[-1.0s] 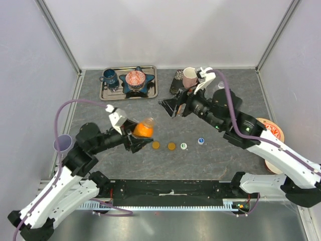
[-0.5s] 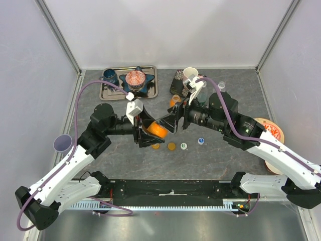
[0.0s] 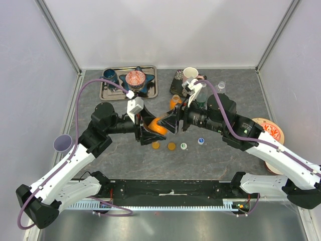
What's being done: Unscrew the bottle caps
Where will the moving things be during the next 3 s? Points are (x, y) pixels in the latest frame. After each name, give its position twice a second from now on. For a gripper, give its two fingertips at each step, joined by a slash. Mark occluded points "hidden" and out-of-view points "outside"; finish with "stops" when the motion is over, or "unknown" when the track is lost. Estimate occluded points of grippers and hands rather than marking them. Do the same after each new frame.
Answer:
orange juice bottle: (159, 126) (159, 122) (164, 107) hidden hidden hidden (153, 109)
robot's left gripper: (164, 124)/(166, 137) (161, 118)/(166, 135) (131, 113)/(146, 123) (117, 127)/(131, 135) (114, 133)/(127, 142) (115, 133)/(129, 141) (116, 132)/(130, 140)
robot's right gripper: (159, 121)/(167, 113) (161, 119)/(164, 115) (169, 100)/(176, 97) (159, 101)/(165, 99) (149, 98)/(155, 97) (151, 101)/(157, 99) (148, 98)/(162, 95)

